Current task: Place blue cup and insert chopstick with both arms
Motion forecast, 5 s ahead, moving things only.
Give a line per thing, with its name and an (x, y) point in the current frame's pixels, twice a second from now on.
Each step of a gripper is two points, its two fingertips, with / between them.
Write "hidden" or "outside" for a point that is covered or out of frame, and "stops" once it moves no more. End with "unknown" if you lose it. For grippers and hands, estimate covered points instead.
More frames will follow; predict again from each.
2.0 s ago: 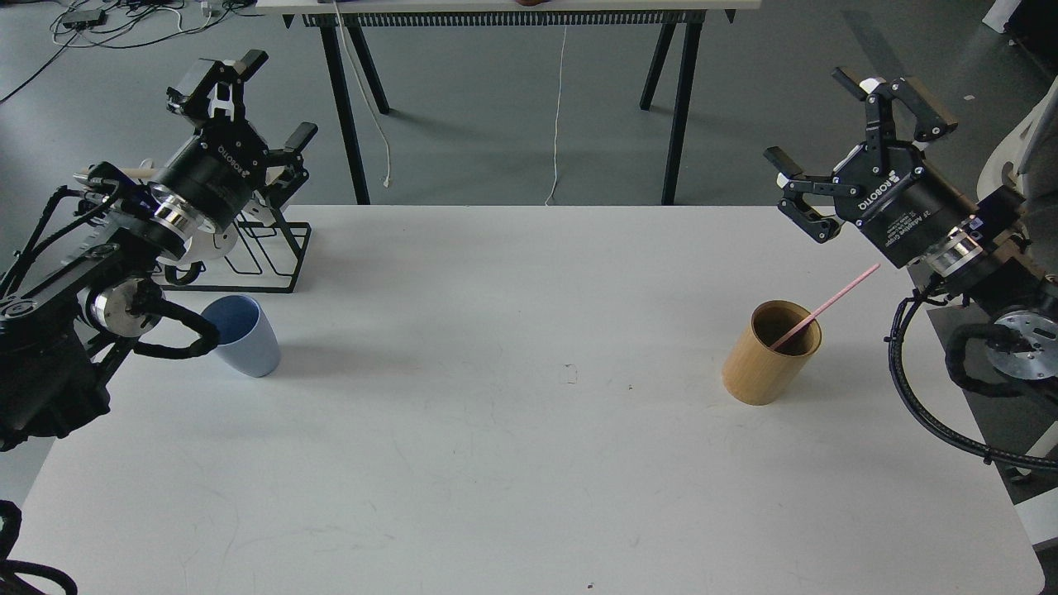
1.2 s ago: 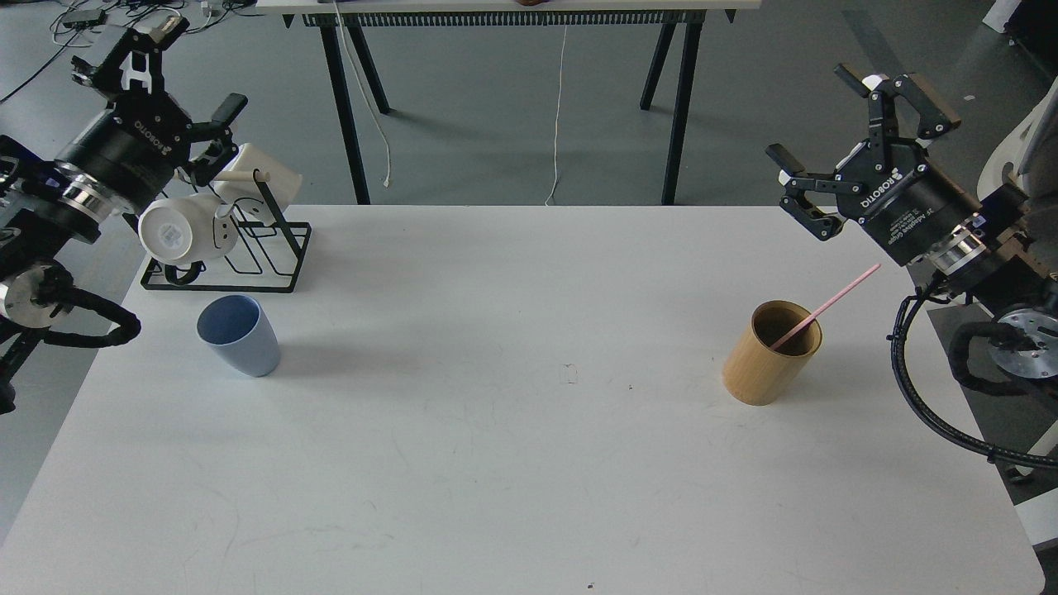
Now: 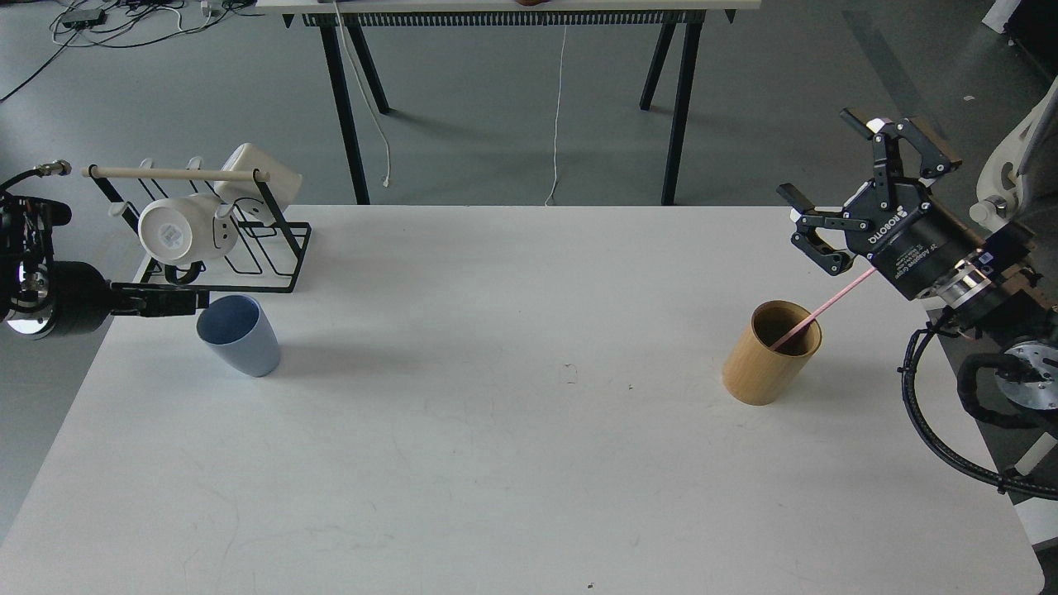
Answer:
blue cup: (240, 336) (240, 336) (243, 336) (247, 326) (325, 301) (458, 289) (546, 343) (535, 318) (546, 334) (553, 339) (555, 337)
robot's left gripper: (194, 300)/(134, 293) (210, 317)/(154, 312) (215, 326)/(178, 322) (206, 314)/(204, 314) (257, 292)/(255, 292) (454, 271)/(452, 270) (530, 317)/(528, 316) (512, 289)/(509, 287) (531, 312)/(526, 307) (540, 320)/(522, 304) (563, 291)/(517, 275)
robot's right gripper: (851, 109)/(790, 179) (856, 122)/(796, 190) (855, 128)/(796, 196) (864, 135)/(806, 202) (875, 135)/(816, 202) (942, 111)/(871, 179) (962, 104)/(889, 170) (962, 111)/(890, 177) (964, 119)/(893, 184) stops

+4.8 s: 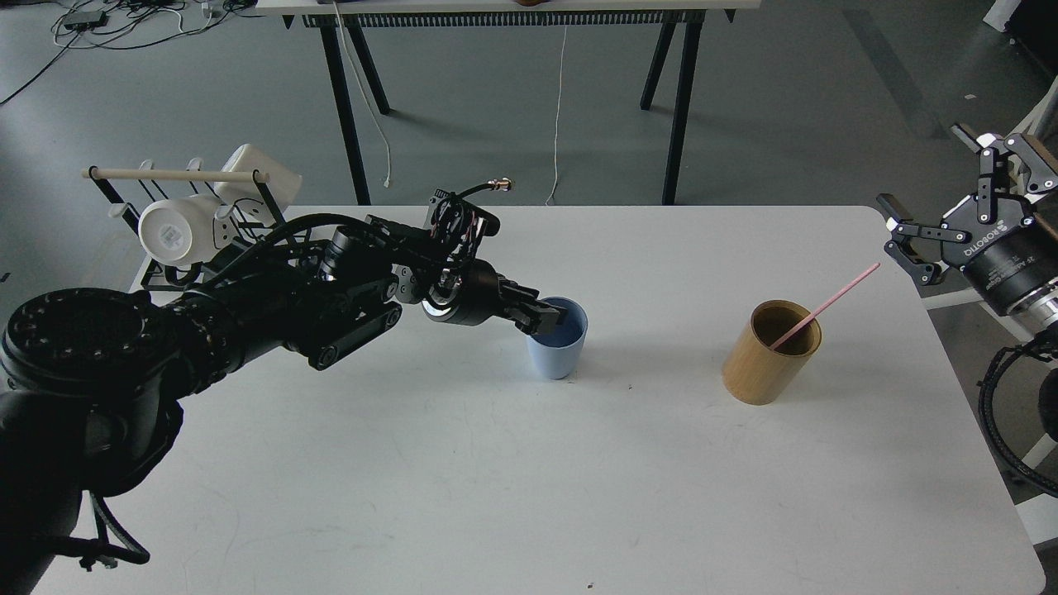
pink chopstick: (808, 321) (808, 321) (808, 321) (808, 321) (808, 321) (808, 321) (806, 318) (830, 306) (893, 266) (774, 247) (651, 228)
robot's left gripper: (561, 316)/(522, 291) (537, 218)/(502, 244) (504, 123)/(516, 183) (466, 118)/(492, 180) (465, 131)/(490, 191) (465, 135)/(490, 195) (465, 142)/(490, 202) (466, 142)/(491, 202) (463, 142)/(490, 202) (452, 156)/(479, 215) (452, 166)/(479, 224)
robot's right gripper: (964, 123)/(893, 188) (1029, 17)/(963, 98) (988, 146)/(1025, 172) (851, 257)/(886, 277) (816, 287)/(840, 300) (820, 285)/(833, 291) (826, 281)/(832, 284) (856, 272)/(858, 273) (942, 211)/(944, 212) (938, 9)/(939, 10) (632, 136)/(635, 135)

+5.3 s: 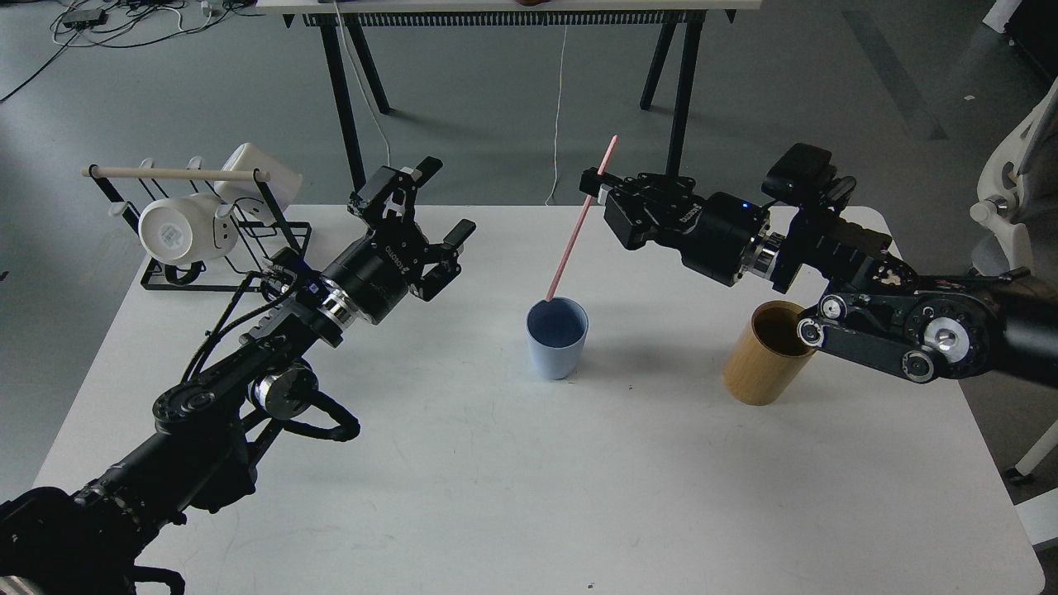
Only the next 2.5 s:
pink chopstick: (582, 218) (565, 258) (556, 302) (554, 293) stops
robot's left gripper: (451, 174)/(478, 231) (450, 174)/(477, 231) (450, 176)/(477, 234) (438, 167)/(466, 224) (318, 78)/(367, 139) (194, 8)/(264, 74)
robot's right gripper: (586, 175)/(588, 174) (576, 215)/(581, 211) (561, 234)/(603, 208) (647, 49)/(677, 74) outside/(767, 51) (904, 24)/(810, 97)

